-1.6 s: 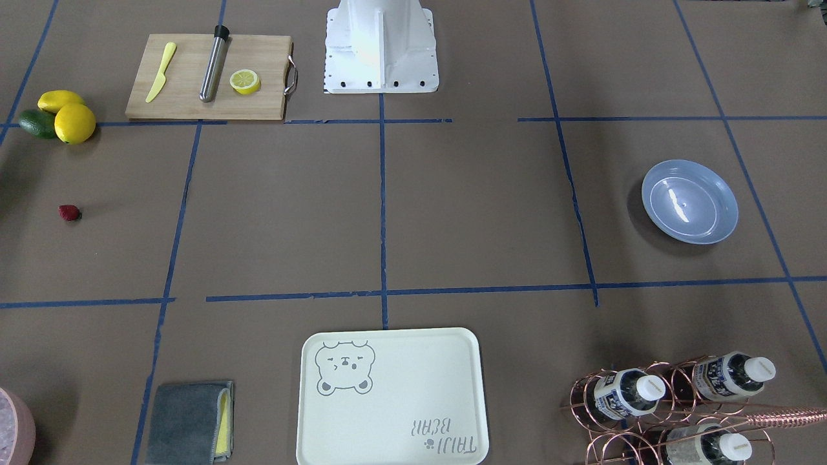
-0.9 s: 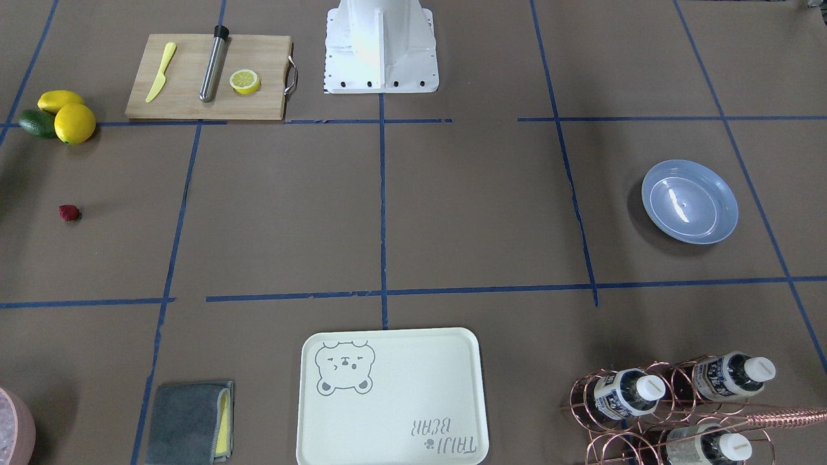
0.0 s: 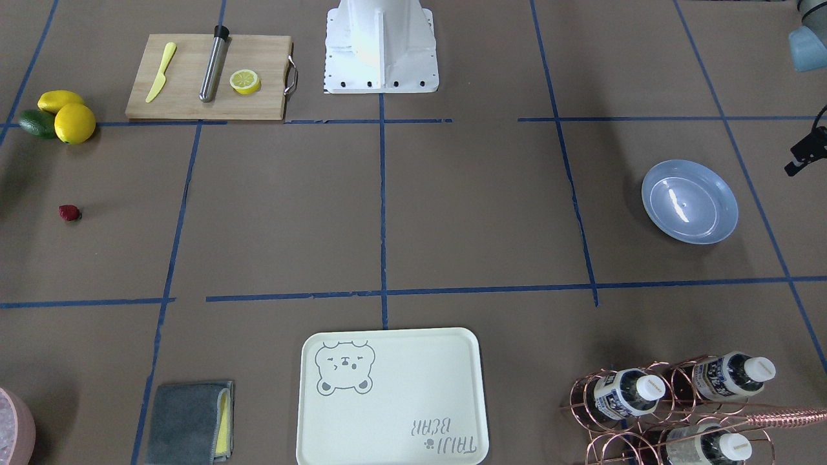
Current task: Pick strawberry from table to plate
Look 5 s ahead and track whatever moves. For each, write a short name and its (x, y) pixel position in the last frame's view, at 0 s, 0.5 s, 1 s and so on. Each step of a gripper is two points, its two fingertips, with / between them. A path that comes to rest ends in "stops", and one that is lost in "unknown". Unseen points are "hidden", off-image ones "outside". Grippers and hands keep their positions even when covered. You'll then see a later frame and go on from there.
blue plate: (690, 201) (690, 201) (690, 201) (690, 201) (687, 200) (669, 193) (597, 193) (498, 199) (422, 201) (396, 196) (390, 196)
robot's left gripper: outside/(790, 173) (775, 185)/(739, 184) (752, 198)/(717, 198) (742, 203)/(714, 203) (729, 204)/(723, 204) (714, 191)/(712, 191) (699, 208)/(696, 208) (572, 207)/(570, 207) (458, 184)/(456, 184) (436, 182)/(434, 182) (439, 179)/(422, 182)

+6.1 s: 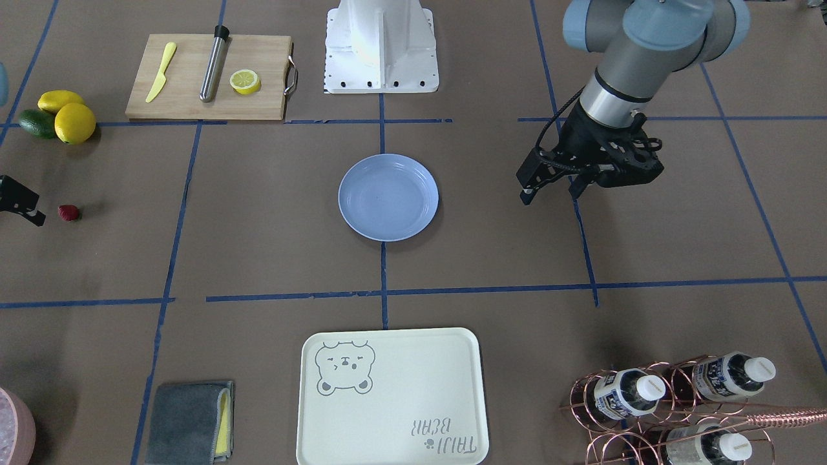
red strawberry: (70, 213) (70, 213) (70, 213) (93, 212) (129, 210) (166, 208) (291, 192) (361, 189) (397, 195) stops
robot's left gripper: (569, 196)/(524, 201) (605, 199)/(558, 203) (606, 199)/(560, 203) (606, 199)/(560, 203) (623, 200)/(577, 205) (696, 209)/(645, 211) (805, 215)/(746, 212) outside/(809, 214) outside/(820, 215) stops
robot's right gripper: (39, 223)/outside (88, 217)/(41, 222) (93, 217)/(49, 220) (84, 218)/(61, 219) (91, 210)/(75, 212) (178, 212)/(160, 214) (307, 187)/(290, 189) (383, 195)/(368, 195) (404, 200)/(389, 200) (402, 204)/(387, 204) (407, 204)/(369, 204)

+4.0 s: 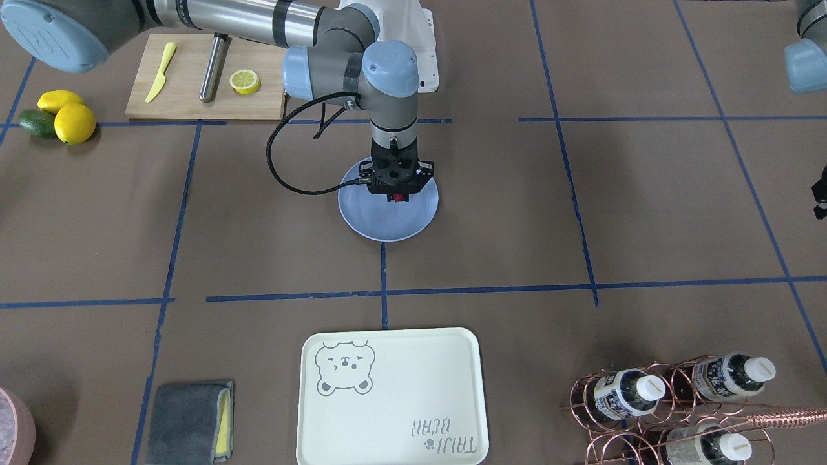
robot's left gripper: outside/(820, 215) outside/(821, 215) outside/(821, 215) outside outside outside outside outside stops
robot's right gripper: (404, 200)/(389, 200) (402, 203)/(387, 204) (407, 204)/(369, 204) (320, 201)/(270, 202) (145, 209)/(85, 217) outside outside outside outside outside outside

